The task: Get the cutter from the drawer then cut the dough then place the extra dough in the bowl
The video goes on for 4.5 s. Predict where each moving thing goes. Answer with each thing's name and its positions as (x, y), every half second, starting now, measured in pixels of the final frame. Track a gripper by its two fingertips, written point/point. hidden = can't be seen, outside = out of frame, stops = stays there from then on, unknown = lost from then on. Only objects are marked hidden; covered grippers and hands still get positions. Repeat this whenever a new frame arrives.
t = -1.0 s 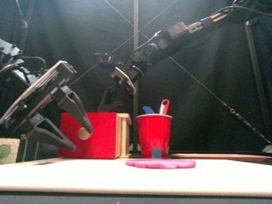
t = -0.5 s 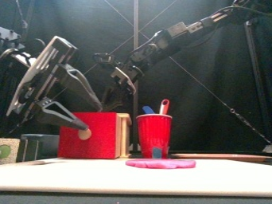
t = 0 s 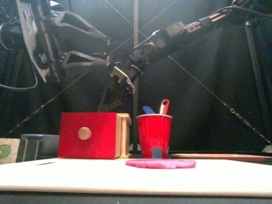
round metal cutter with handle: hidden hidden hidden hidden hidden hidden (91, 125) (91, 118) (93, 103) (111, 86)
robot's left gripper: (95, 63)/(94, 35) (77, 53)/(74, 37) (62, 65)/(56, 52) (61, 67)/(53, 54) (59, 69)/(52, 57) (59, 71)/(51, 58) (57, 76)/(50, 64) (56, 80)/(50, 68) (55, 81)/(49, 69) (55, 82)/(49, 71)
robot's right gripper: (103, 113)/(104, 113) (102, 98)/(102, 98) (93, 84)/(97, 91) (96, 105)/(102, 108) (92, 113)/(98, 115) (92, 119)/(98, 120) (92, 116)/(95, 116) (90, 95)/(93, 96) (90, 81)/(92, 82) (108, 65)/(110, 67)

